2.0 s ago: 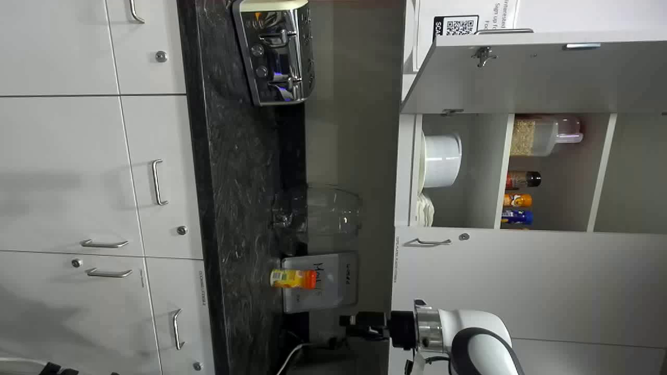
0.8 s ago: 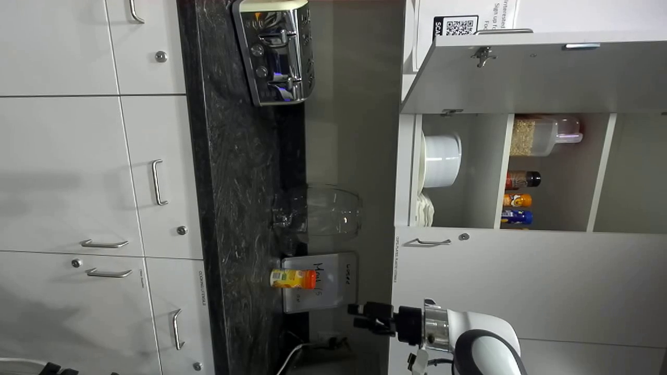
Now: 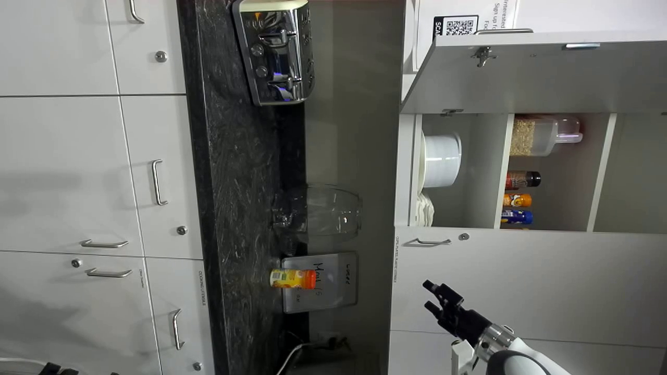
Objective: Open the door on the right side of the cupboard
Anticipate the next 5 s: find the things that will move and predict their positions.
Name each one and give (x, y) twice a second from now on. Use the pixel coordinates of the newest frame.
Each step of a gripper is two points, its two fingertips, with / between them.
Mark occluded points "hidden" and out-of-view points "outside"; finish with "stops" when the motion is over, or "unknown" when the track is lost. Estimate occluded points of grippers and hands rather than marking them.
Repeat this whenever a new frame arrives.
grey cupboard door with metal handle: (529, 285) (529, 285) (529, 285) (529, 285) (529, 285) (529, 285) (529, 286) (529, 286) (530, 290) (531, 303) (533, 318)
gripper: (426, 303)/(424, 284) (432, 302)/(430, 283) (450, 293)/(449, 273) (452, 271)/(451, 251) (448, 265)/(449, 244) (446, 258)/(446, 237) (445, 252)/(445, 238) (444, 242)/(444, 239) (447, 247)/(447, 245) (455, 270)/(456, 267) (465, 310)/(465, 307)

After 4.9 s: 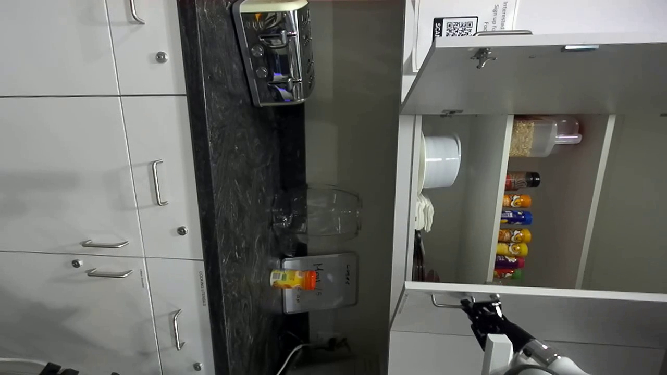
grey cupboard door with metal handle: (533, 315) (534, 333) (534, 336) (535, 338) (535, 340) (535, 342) (534, 346) (533, 353) stops
gripper: (464, 303)/(464, 300) (471, 354)/(471, 350) outside/(471, 360) (489, 358)/(484, 330) (497, 337)/(493, 311) (471, 305)/(468, 292) (461, 307)/(461, 307) (469, 351)/(469, 350) outside outside/(472, 374) (479, 342)/(476, 337)

